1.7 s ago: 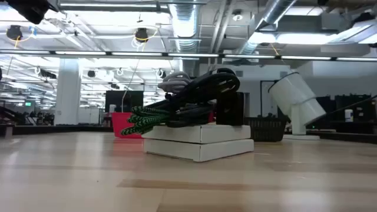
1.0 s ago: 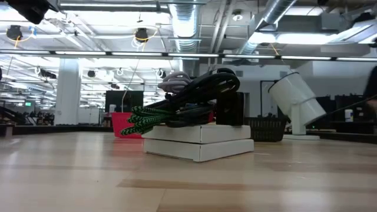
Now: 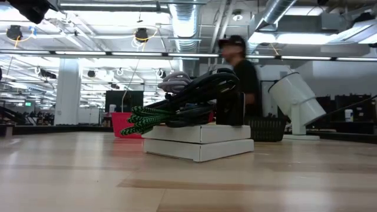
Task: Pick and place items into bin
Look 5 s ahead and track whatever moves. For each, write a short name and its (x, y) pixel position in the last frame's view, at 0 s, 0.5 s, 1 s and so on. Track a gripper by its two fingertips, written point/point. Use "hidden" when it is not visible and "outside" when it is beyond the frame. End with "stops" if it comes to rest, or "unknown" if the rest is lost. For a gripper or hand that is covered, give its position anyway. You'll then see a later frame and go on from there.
robot's left gripper: (46, 5)/(41, 1) (51, 12)/(48, 9) outside outside outside (146, 6)/(143, 0) (160, 17)/(153, 16) (171, 21)/(160, 24) (168, 21)/(153, 20) (167, 25)/(149, 29) (175, 18)/(156, 26)

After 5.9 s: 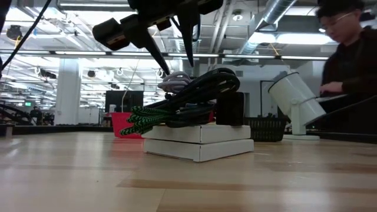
lavender coiled cable: (177, 84) (177, 84) (177, 84) (177, 84) (177, 84) (177, 84) (177, 84) (180, 77) (184, 67) (196, 50) (199, 53)
robot's left gripper: (190, 66)/(169, 75) (201, 68)/(180, 78) (201, 68)/(180, 79) (202, 77)/(181, 87) (199, 78)/(177, 88) (199, 79)/(177, 88) (201, 91)/(179, 100) (200, 94)/(182, 101) (190, 88)/(188, 89) (202, 60)/(201, 60) (201, 52)/(201, 52)

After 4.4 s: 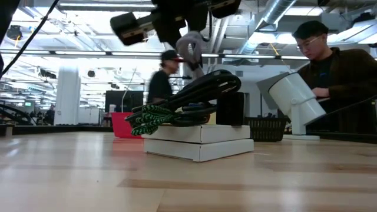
lavender coiled cable: (191, 54) (201, 50) (195, 60) hidden hidden hidden hidden hidden hidden hidden hidden
robot's left gripper: (197, 67)/(196, 68) (202, 49)/(201, 49) (192, 67)/(192, 67) (198, 65)/(196, 66) (191, 68)/(187, 68) (180, 59)/(175, 55) (156, 36)/(147, 27) (151, 29)/(138, 12) (189, 18)/(174, 2) (187, 54)/(171, 42) (189, 84)/(173, 75)

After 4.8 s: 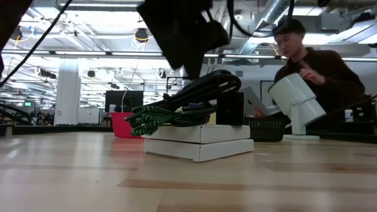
thick black bundled cable: (189, 95) (189, 95) (189, 95) (189, 95) (189, 95) (187, 96) (179, 99) (173, 100) (176, 90) (184, 80) (194, 74)
green braided cable: (152, 120) (152, 120) (152, 120) (152, 120) (152, 120) (152, 121) (150, 123) (145, 123) stops
black cable with red strap: (192, 115) (192, 115) (192, 115) (192, 115) (192, 115) (192, 115) (190, 116) (183, 116) stops
robot's left gripper: (188, 78)/(172, 68) (198, 86)/(183, 78) (200, 86)/(185, 79) (201, 87)/(187, 80) (203, 84)/(189, 77) (200, 82)/(194, 79) (195, 82)/(194, 82) (183, 84)/(183, 84) (183, 80)/(183, 80) (195, 43)/(195, 43) (211, 42)/(211, 42)

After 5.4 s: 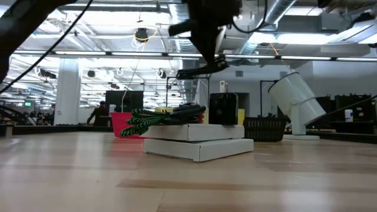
thick black bundled cable: (203, 69) (204, 81) hidden hidden hidden hidden hidden hidden hidden hidden hidden
robot's left gripper: (210, 64)/(210, 64) (208, 72)/(208, 72) (209, 72)/(206, 73) (184, 71)/(182, 70) (181, 34)/(180, 28) (144, 17)/(144, 15) (129, 59)/(129, 55) (136, 65)/(134, 60) (141, 100)/(141, 93) (154, 96)/(157, 89) (156, 100)/(163, 87)

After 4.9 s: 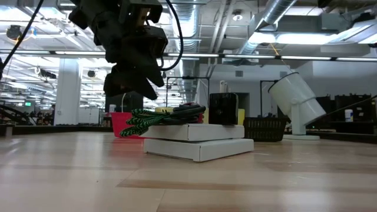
green braided cable: (145, 121) (145, 121) (145, 121) (143, 122) (142, 123) (141, 125) (135, 125) (124, 124) (120, 116) (148, 81) (181, 67)
black wall charger: (223, 108) (223, 108) (223, 108) (224, 108) (224, 108) (224, 108) (234, 115) (258, 132) (282, 146) (298, 148) (298, 148)
pink wall charger: hidden hidden hidden hidden hidden (230, 110) (230, 110) hidden hidden (274, 137) (274, 137)
robot's left gripper: (156, 99)/(161, 88) (158, 103)/(168, 89) (158, 103)/(170, 90) (161, 115)/(173, 102) (169, 134)/(182, 118) (169, 134)/(182, 118) (170, 132)/(178, 122) (173, 125)/(175, 122) (172, 121)/(174, 118) (179, 77)/(181, 75) (196, 57)/(197, 55)

